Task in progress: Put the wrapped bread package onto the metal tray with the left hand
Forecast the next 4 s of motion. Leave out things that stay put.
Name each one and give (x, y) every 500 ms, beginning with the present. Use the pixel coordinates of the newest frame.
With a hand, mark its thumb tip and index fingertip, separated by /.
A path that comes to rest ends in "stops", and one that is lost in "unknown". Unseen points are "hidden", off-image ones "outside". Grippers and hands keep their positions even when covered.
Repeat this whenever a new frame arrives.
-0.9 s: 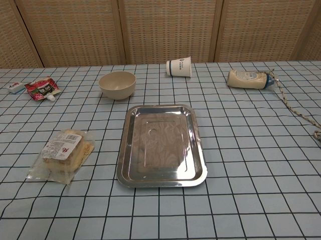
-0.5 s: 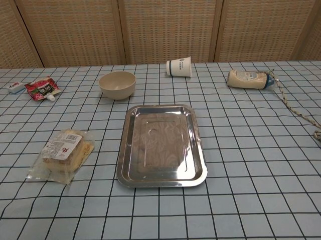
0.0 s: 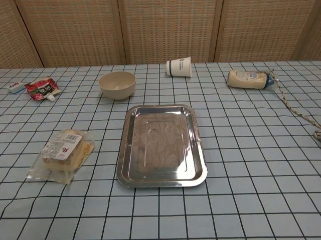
wrapped bread package: (63, 155) (63, 155) (63, 155) (63, 155) (72, 136) (112, 109) (152, 126) (159, 142) (159, 142)
left robot hand: outside outside (35, 163)/(69, 110) (51, 174)/(82, 125) (64, 154)/(85, 111) (104, 125)/(122, 84) (140, 135)/(160, 96) (120, 130)/(145, 78) outside

